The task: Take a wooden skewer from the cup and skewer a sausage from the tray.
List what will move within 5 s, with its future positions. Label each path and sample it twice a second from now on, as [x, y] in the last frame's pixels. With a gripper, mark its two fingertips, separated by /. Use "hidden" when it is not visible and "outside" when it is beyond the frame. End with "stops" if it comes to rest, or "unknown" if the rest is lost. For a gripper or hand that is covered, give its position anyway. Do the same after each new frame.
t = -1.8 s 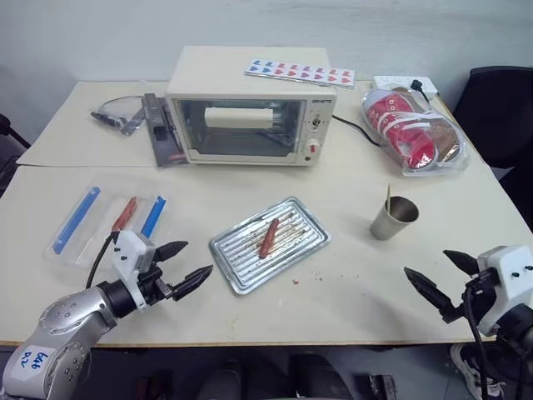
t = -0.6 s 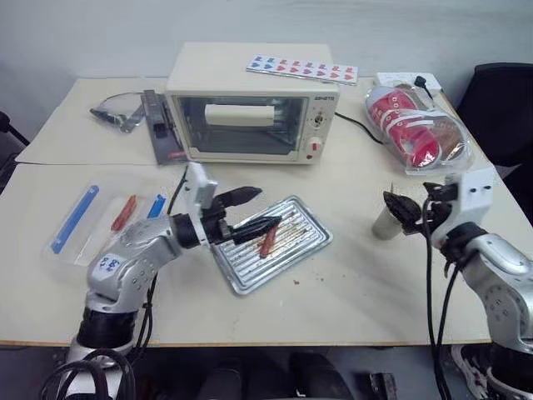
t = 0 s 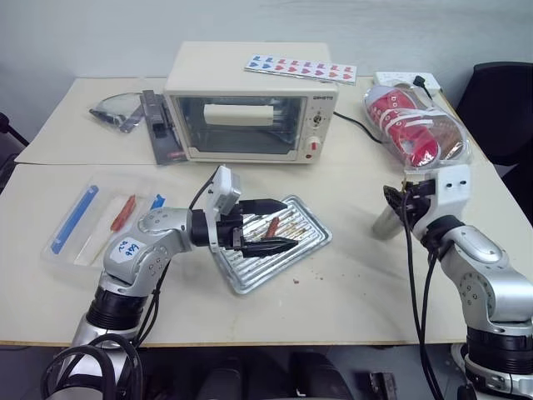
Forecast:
wooden skewer: [396, 203] [396, 203] [404, 181] [411, 159] [358, 152] [311, 160] [311, 156] [311, 151] [312, 149] [310, 150] [287, 154]
left gripper: [288, 206]/[299, 242] [286, 203]/[297, 241] [278, 205]/[290, 243] [270, 206]/[283, 245] [275, 181]/[296, 217] [287, 154]/[315, 182] [294, 161]/[307, 173] [298, 158]/[306, 165] [301, 158]/[306, 161] [297, 160]/[302, 163] [273, 163]/[278, 168]
right gripper: [383, 186]/[403, 182] [381, 182]/[400, 178] [404, 147]/[416, 143] [426, 111]/[433, 109] [381, 106]/[386, 104] [333, 121]/[337, 119] [332, 118]/[336, 116] [332, 118]/[336, 115] [333, 119]/[337, 116] [335, 121]/[339, 118] [331, 136]/[338, 132]

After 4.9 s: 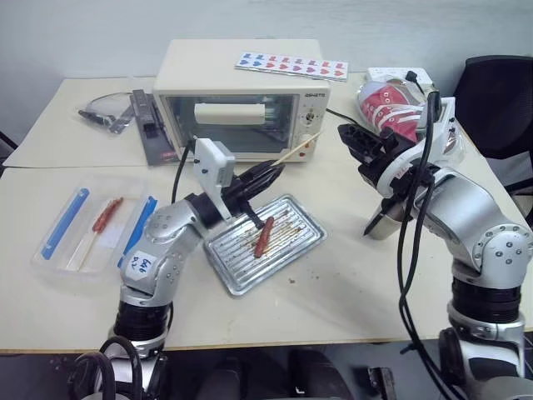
wooden skewer: [294, 151] [261, 167] [228, 183] [211, 194] [214, 195] [215, 198] [218, 202] [218, 202] [217, 202] [220, 200] [223, 199]
red sausage: [263, 238] [263, 238] [263, 238] [260, 237] [253, 235] [249, 235] [246, 235] [241, 237] [236, 239] [258, 234] [267, 235]
left gripper: [280, 161]/[285, 165] [247, 174]/[252, 178] [215, 186]/[220, 192] [198, 195]/[203, 201] [201, 197]/[206, 203] [202, 200]/[207, 206] [205, 202]/[209, 209] [204, 202]/[209, 209] [204, 202]/[208, 209] [208, 202]/[212, 208] [211, 200]/[215, 207]
right gripper: [337, 127]/[343, 124] [307, 171]/[315, 162] [276, 214]/[287, 200] [256, 235]/[268, 223] [254, 229]/[265, 224] [248, 233]/[261, 225] [238, 235]/[254, 227] [235, 237]/[248, 230] [232, 239]/[242, 234] [253, 234]/[261, 229] [265, 238]/[272, 230]

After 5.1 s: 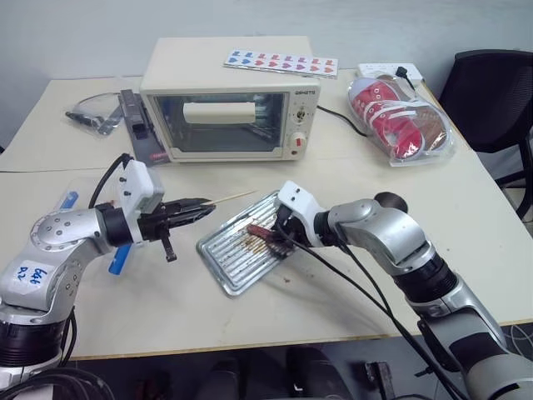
wooden skewer: [223, 199] [225, 198] [228, 197] [235, 202] [245, 214] [254, 224] [260, 224] [268, 223] [277, 223] [281, 223] [236, 195]
red sausage: [268, 235] [266, 235] [263, 234] [279, 232] [306, 228] [327, 225] [325, 226] [321, 226] [313, 227] [312, 227] [266, 184]
left gripper: [212, 200]/[216, 207] [214, 198]/[219, 205] [217, 197]/[222, 204] [220, 201]/[224, 208] [223, 211]/[227, 218] [227, 219]/[230, 227] [233, 219]/[236, 227] [241, 218]/[243, 226] [250, 217]/[252, 226] [255, 217]/[258, 227] [217, 201]/[222, 207]
right gripper: [266, 239]/[273, 231] [265, 239]/[271, 231] [263, 239]/[269, 231] [279, 237]/[284, 228] [307, 234]/[310, 223] [328, 232]/[329, 219] [326, 233]/[327, 219] [322, 234]/[323, 219] [315, 234]/[316, 220] [308, 244]/[306, 217] [325, 190]/[336, 160]

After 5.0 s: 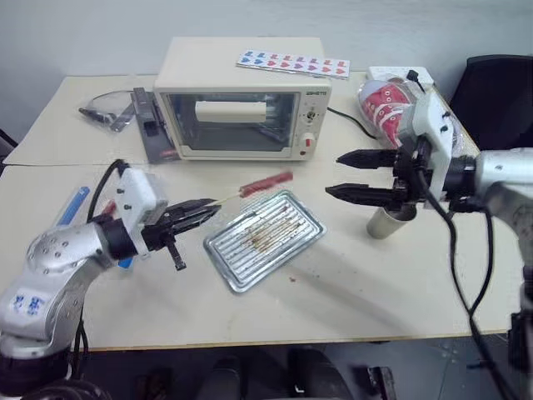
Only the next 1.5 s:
wooden skewer: [236, 195] [183, 210] [130, 225] [107, 234]
red sausage: [266, 184] [211, 195] [155, 205] [131, 211]
left gripper: [217, 201]/[222, 207] [162, 206]/[172, 212] [106, 212]/[123, 216] [77, 215]/[98, 220]
right gripper: [325, 190]/[336, 160] [324, 207]/[332, 170] [323, 224]/[329, 180] [322, 232]/[327, 185]

